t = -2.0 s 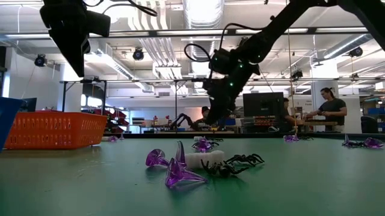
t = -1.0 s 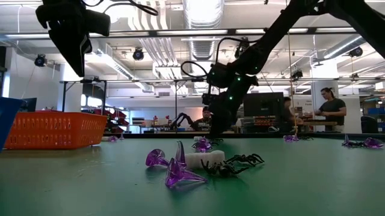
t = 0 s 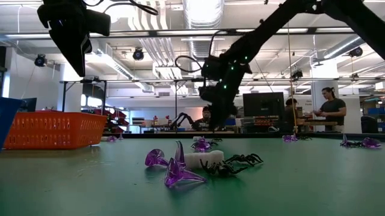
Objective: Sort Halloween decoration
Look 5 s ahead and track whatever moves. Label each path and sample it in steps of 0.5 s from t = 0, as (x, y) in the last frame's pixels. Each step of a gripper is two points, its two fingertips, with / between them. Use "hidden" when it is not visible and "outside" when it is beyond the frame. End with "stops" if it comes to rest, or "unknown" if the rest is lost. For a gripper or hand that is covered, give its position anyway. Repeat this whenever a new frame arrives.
black toy spider: (212, 130) (194, 110) (159, 72) (130, 24) (120, 2) hidden (114, 5) (114, 7) (115, 7) (117, 9) hidden
robot's left gripper: (83, 76)/(81, 74) (80, 71)/(78, 68) (71, 54)/(68, 49) (93, 33)/(88, 26) (117, 17)/(112, 11) (120, 4)/outside (118, 3)/outside (119, 5)/(115, 1) (116, 3)/(116, 3) (115, 1)/(115, 1) (112, 5)/(112, 5)
robot's right gripper: (210, 130)/(210, 130) (197, 108)/(197, 108) (162, 77)/(162, 77) (129, 19)/(130, 19) outside outside (115, 4)/(115, 4) (115, 5)/(115, 5) (115, 4)/(115, 5) (113, 1)/(116, 7) outside/(119, 10)

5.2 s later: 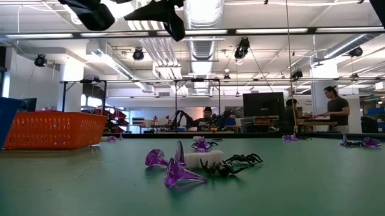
robot's left gripper: (93, 7)/(93, 7) (15, 17)/(15, 17) outside outside outside outside (42, 68)/(33, 66) (79, 61)/(78, 62) (84, 64)/(86, 65) (102, 89)/(103, 91) (112, 108)/(112, 107)
robot's right gripper: (119, 4)/(125, 17) (126, 14)/(132, 26) (130, 18)/(136, 30) (127, 12)/(135, 26) (127, 11)/(135, 25) (128, 10)/(136, 24) (157, 37)/(164, 47) (168, 54)/(174, 61) (202, 72)/(207, 76) (206, 75)/(209, 79) (210, 79)/(213, 82)

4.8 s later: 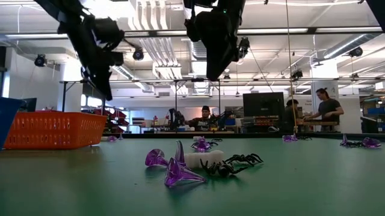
purple plastic flower: (112, 139) (112, 139) (112, 139) (112, 139) (113, 139) (113, 139) (114, 138) (112, 137) (112, 129) (114, 106) (90, 91)
robot's left gripper: (111, 100)/(111, 100) (108, 123)/(109, 122) (108, 132)/(107, 131) (113, 135)/(111, 135) (114, 139)/(113, 138) (116, 140)/(116, 140) (116, 137)/(116, 137) (115, 134)/(115, 134) (112, 129)/(112, 129) (117, 105)/(117, 105) (93, 86)/(93, 86)

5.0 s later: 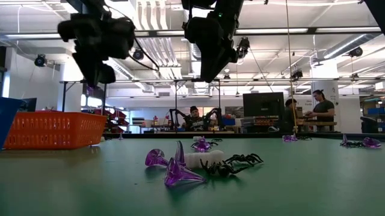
purple plastic flower: (90, 91) (78, 97) (74, 103) (74, 107) hidden hidden hidden hidden hidden hidden hidden
robot's left gripper: (93, 86)/(93, 86) (82, 95)/(82, 95) (77, 100)/(77, 100) (79, 107)/(79, 107) (72, 123)/(72, 123) (71, 126)/(70, 126) (84, 104)/(80, 101) (101, 40)/(97, 34) (76, 5)/outside (65, 11)/(57, 2) (63, 23)/(57, 14)
robot's right gripper: (204, 80)/(208, 83) (211, 79)/(216, 82) (227, 73)/(232, 76) (230, 67)/(236, 70) (231, 64)/(238, 68) (229, 61)/(236, 66) (230, 64)/(237, 68) (246, 87)/(252, 88) (268, 105)/(279, 103) (318, 125)/(330, 118) (302, 110)/(311, 106)

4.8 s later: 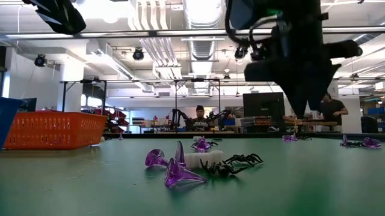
black toy spider: (306, 139) (306, 139) (306, 139) (306, 139) (306, 139) (306, 139) (306, 139) (306, 139) (306, 136) (306, 133) (295, 125)
robot's left gripper: (63, 20)/(56, 11) (65, 30)/(58, 21) (64, 25)/(57, 16) (66, 24)/(59, 15) (59, 30)/(52, 21) (57, 31)/(51, 23) (64, 35)/(59, 27) (69, 33)/(65, 24) (70, 31)/(67, 23) stops
robot's right gripper: (304, 115)/(316, 110) (297, 112)/(302, 110) (248, 103)/(253, 107) (253, 108)/(262, 106) (272, 108)/(281, 104) (290, 112)/(299, 109) (299, 130)/(308, 127) (303, 140)/(311, 137) (307, 142)/(310, 141) (307, 135)/(308, 135) (298, 121)/(298, 121)

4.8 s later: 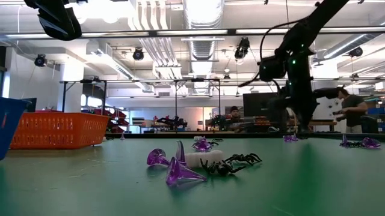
black toy spider: (306, 131) (280, 116) (249, 97) (192, 57) (136, 18) hidden hidden hidden hidden hidden hidden
robot's left gripper: (71, 31)/(67, 23) (74, 29)/(70, 21) (72, 23)/(68, 15) (68, 16)/(62, 8) (57, 2)/outside outside outside outside outside outside outside
robot's right gripper: (305, 127)/(305, 127) (287, 114)/(287, 114) (251, 100)/(251, 100) (201, 64)/(202, 64) (147, 30)/(147, 30) outside outside outside outside outside outside

